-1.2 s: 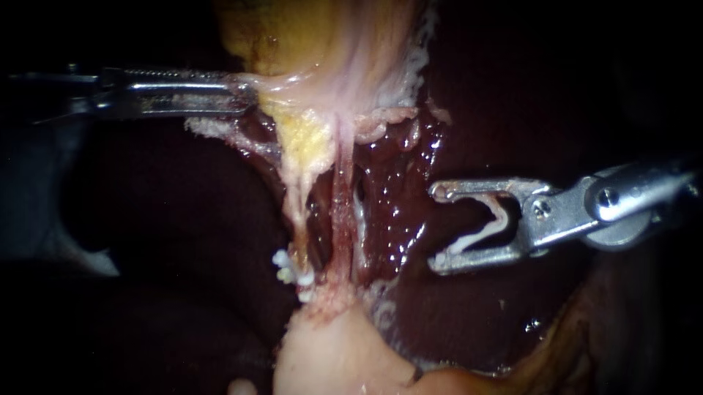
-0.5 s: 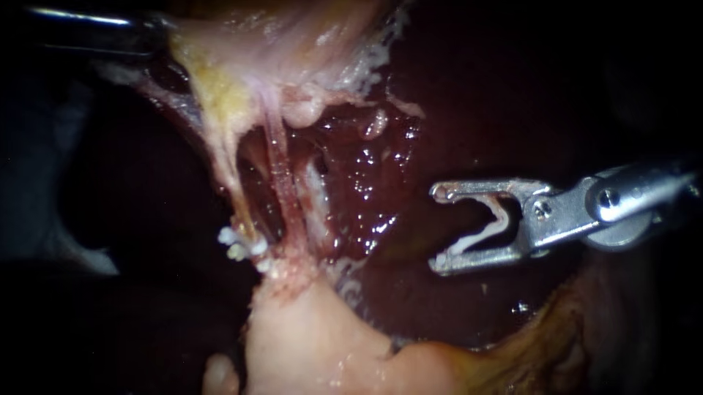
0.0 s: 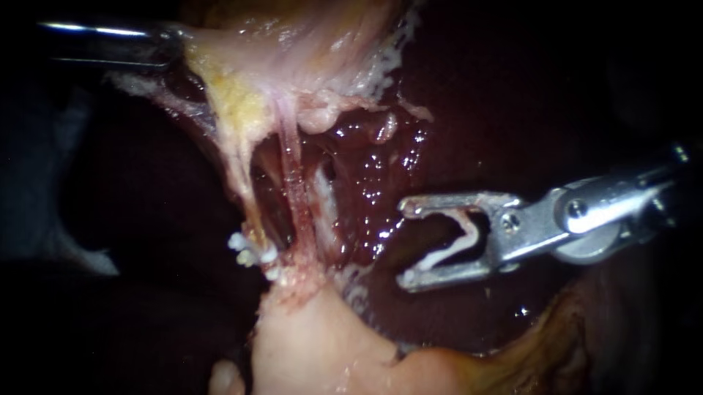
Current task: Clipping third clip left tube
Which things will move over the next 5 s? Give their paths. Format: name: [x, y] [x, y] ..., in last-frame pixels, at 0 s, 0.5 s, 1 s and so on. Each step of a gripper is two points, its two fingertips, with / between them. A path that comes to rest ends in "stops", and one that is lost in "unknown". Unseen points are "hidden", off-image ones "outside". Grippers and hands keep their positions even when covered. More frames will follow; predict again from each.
white surgical clip: [448, 240] [366, 238] [329, 227] [302, 226] [270, 220] [251, 208] [241, 193] [236, 188] [231, 190] [226, 193] [223, 194]
gallbladder with attached tubes: [289, 61] [300, 66] [301, 66] [302, 67] stops
left gripper: [189, 39]/[185, 60] [200, 46]/[196, 68] [203, 46]/[198, 68] [205, 47]/[200, 69] [208, 48]/[203, 70] [209, 47]/[205, 69] [210, 46]/[206, 68] [213, 46]/[208, 67] stops
right gripper: [402, 206]/[401, 281] [323, 207]/[319, 279] [292, 196]/[280, 266] [265, 197]/[255, 265] [233, 192]/[224, 255] [215, 182]/[205, 242] [204, 168]/[193, 227] [197, 166]/[185, 221] [191, 170]/[180, 222] [183, 180]/[176, 216] [178, 192]/[176, 206]

